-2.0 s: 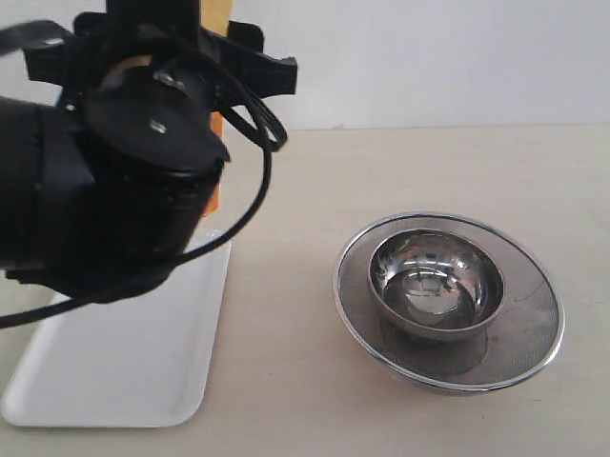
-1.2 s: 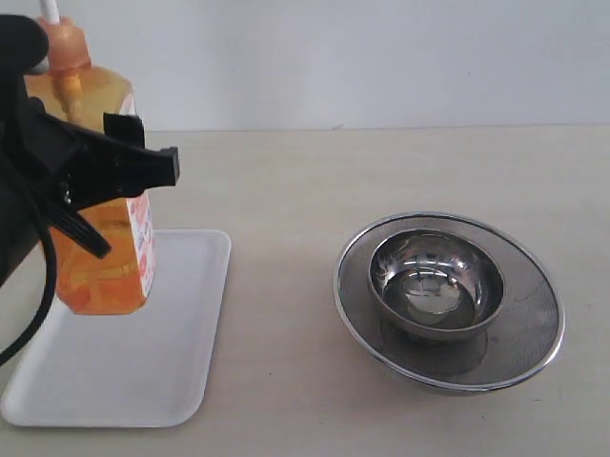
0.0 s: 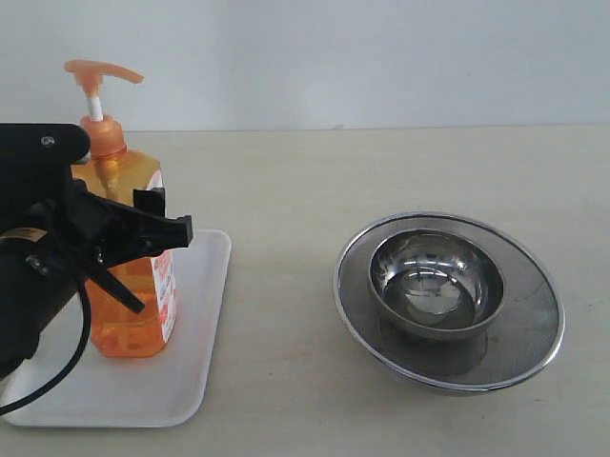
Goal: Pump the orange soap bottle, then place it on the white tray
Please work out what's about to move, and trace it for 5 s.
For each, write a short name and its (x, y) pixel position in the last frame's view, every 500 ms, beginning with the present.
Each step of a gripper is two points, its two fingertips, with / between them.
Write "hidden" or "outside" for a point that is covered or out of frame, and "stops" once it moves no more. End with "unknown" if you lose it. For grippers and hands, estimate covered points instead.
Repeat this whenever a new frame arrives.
robot's left gripper: (80, 194)/(155, 195) (83, 192)/(158, 195) (82, 191)/(158, 197) (84, 192)/(159, 198) (86, 192)/(161, 198) (72, 191)/(174, 199) (42, 147)/(152, 148) outside/(106, 84) outside stops

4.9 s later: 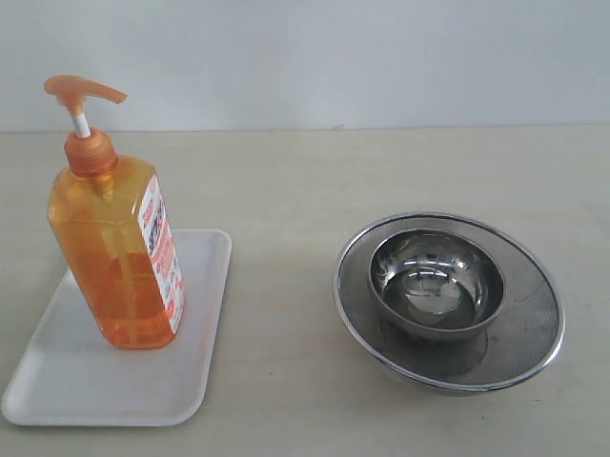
robot's right gripper: outside outside outside (599, 61)/(599, 61) (594, 65)/(594, 65) (594, 65)/(594, 65) outside outside outside outside outside

